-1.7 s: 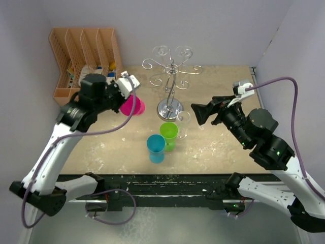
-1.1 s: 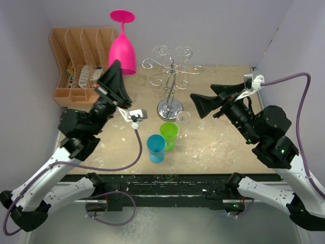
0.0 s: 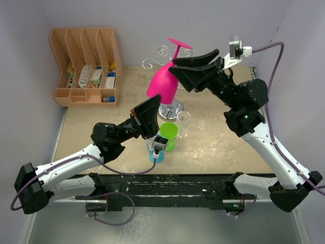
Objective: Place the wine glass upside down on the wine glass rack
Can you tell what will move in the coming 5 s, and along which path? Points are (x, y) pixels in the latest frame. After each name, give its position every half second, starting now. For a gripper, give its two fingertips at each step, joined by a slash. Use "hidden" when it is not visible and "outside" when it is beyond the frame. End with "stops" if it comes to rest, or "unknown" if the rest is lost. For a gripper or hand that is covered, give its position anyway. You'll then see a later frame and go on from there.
pink wine glass: (166, 77) (165, 77) (165, 78) (165, 78) (166, 77) (196, 68) (212, 88) (216, 90) (217, 82) (215, 76) (208, 74)
robot's left gripper: (161, 96)/(161, 96) (161, 96)/(161, 96) (161, 97)/(161, 97) (162, 98)/(162, 98) (162, 99)/(162, 99) (158, 101)/(165, 93) (130, 57)/(141, 71) (93, 45)/(118, 61) (106, 57)/(127, 71) (101, 49)/(123, 62) (101, 56)/(122, 69)
robot's right gripper: (171, 66)/(174, 59) (178, 65)/(180, 62) (173, 63)/(175, 61) (170, 63)/(173, 59) (173, 59)/(173, 59) (200, 47)/(201, 47) (226, 78)/(227, 78) (213, 81)/(213, 81) (219, 72)/(220, 72) (217, 66)/(218, 66) (211, 68)/(211, 68)

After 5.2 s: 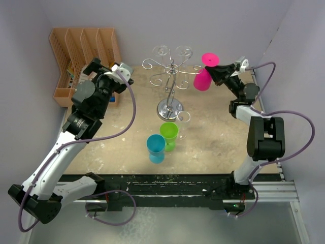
pink wine glass: (205, 73) (200, 71) (196, 74) (193, 78) (193, 81) (196, 83) (198, 81) (198, 79) (196, 82) stops
robot's left gripper: (99, 57)/(121, 71) (99, 60)/(120, 74) (98, 60)/(120, 74) (98, 60)/(119, 74) (99, 62)/(120, 75) (98, 63)/(119, 76) (97, 63)/(118, 77) (105, 71)/(123, 87) (126, 92)/(136, 113) (144, 105)/(148, 128) (156, 108)/(159, 130)
robot's right gripper: (207, 65)/(207, 65) (199, 63)/(200, 63) (195, 68)/(195, 67) (191, 72)/(191, 72) (191, 75)/(192, 74) (195, 77)/(196, 77) (198, 74)/(199, 74) (199, 72)/(199, 71) (196, 72)/(198, 69) (197, 77)/(203, 69) (203, 84)/(219, 72)

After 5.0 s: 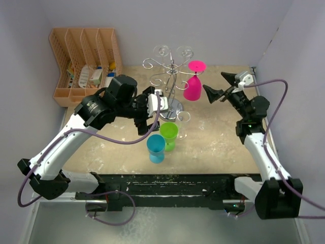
blue wine glass: (156, 148) (156, 148) (156, 148) (156, 148) (153, 148) (143, 134) (137, 121) (164, 99) (194, 84) (194, 86) (202, 91)
robot's left gripper: (156, 107)/(159, 129) (150, 113)/(154, 134) (145, 119)/(151, 135) (149, 123)/(154, 136) (148, 132)/(150, 138) (144, 127)/(144, 127) (130, 111)/(130, 111) (149, 73)/(149, 73) (180, 94)/(180, 94) (182, 101)/(182, 101) (189, 105)/(189, 105)
robot's right gripper: (204, 84)/(221, 73) (201, 105)/(213, 98) (201, 113)/(211, 107) (202, 116)/(213, 107) (204, 115)/(215, 106) (207, 112)/(220, 101) (219, 99)/(235, 90) (221, 94)/(234, 86) (220, 78)/(222, 73) (218, 80)/(217, 72) (216, 76)/(216, 70)

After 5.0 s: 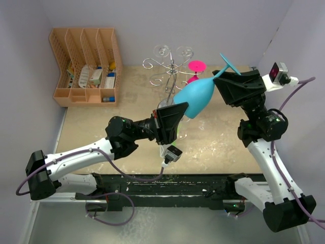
blue wine glass: (202, 90) (206, 91) (215, 92) (226, 93) (234, 87) (204, 90) (200, 93) (190, 94) (187, 93) (186, 90) (184, 91)
robot's left gripper: (189, 105)/(189, 105) (193, 106)/(193, 106) (195, 103)/(195, 103) (195, 104)/(198, 101) (156, 81)/(165, 84) (89, 37)/(112, 48) (89, 47)/(111, 59) (91, 50)/(112, 63) (90, 51)/(111, 64) (90, 55)/(111, 68) (90, 57)/(110, 70)
robot's right gripper: (216, 76)/(215, 70) (217, 74)/(217, 72) (218, 72)/(218, 69) (237, 77)/(238, 75) (240, 71)/(242, 70) (206, 76)/(208, 76) (200, 81)/(202, 81) (189, 83)/(191, 82) (186, 82)/(187, 81) (183, 79)/(185, 78) (180, 83)/(182, 82)

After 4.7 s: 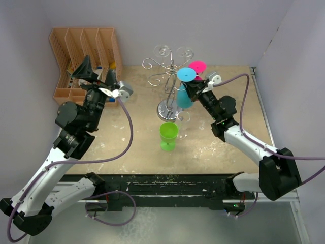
blue wine glass: (185, 89) (183, 92) (180, 94) (179, 97) (178, 99) (180, 99) (183, 99) (185, 98) (186, 96) (184, 94) (184, 93)
robot's left gripper: (90, 55)/(110, 68) (90, 57)/(110, 70) (90, 57)/(110, 70) (92, 58)/(111, 71) (93, 58)/(112, 71) stops
robot's right gripper: (183, 80)/(184, 79) (178, 85)/(179, 84) (176, 87)/(178, 86) (175, 89)/(176, 88) (174, 93)/(175, 91) (177, 93)/(178, 91) (181, 91)/(183, 90) (182, 90)/(184, 88) (182, 87)/(184, 86) stops

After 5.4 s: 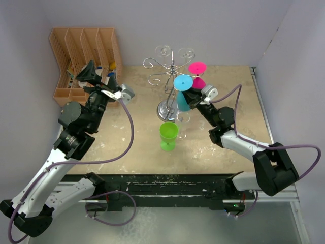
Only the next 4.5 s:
blue wine glass: (184, 94) (178, 95) (178, 95) (179, 95) (179, 95) (179, 95) (179, 95) (179, 95) (178, 97) (180, 98)
clear champagne flute: (183, 125) (183, 125) (183, 125) (183, 125) (183, 125) (183, 125) (183, 125) (183, 125) (183, 125) (192, 126)
robot's left gripper: (94, 60)/(112, 74) (93, 61)/(112, 74) (94, 61)/(112, 75) (111, 74)/(126, 93) (130, 104)/(137, 127) (124, 106)/(133, 128) (120, 107)/(130, 128) (119, 109)/(129, 130) stops
robot's right gripper: (181, 86)/(183, 85) (179, 91)/(185, 86) (179, 95)/(190, 86) (183, 100)/(199, 87) (189, 110)/(205, 98) (198, 105)/(206, 104) (191, 113)/(198, 112) (187, 114)/(193, 114) (187, 119)/(191, 119) (200, 124)/(201, 124)

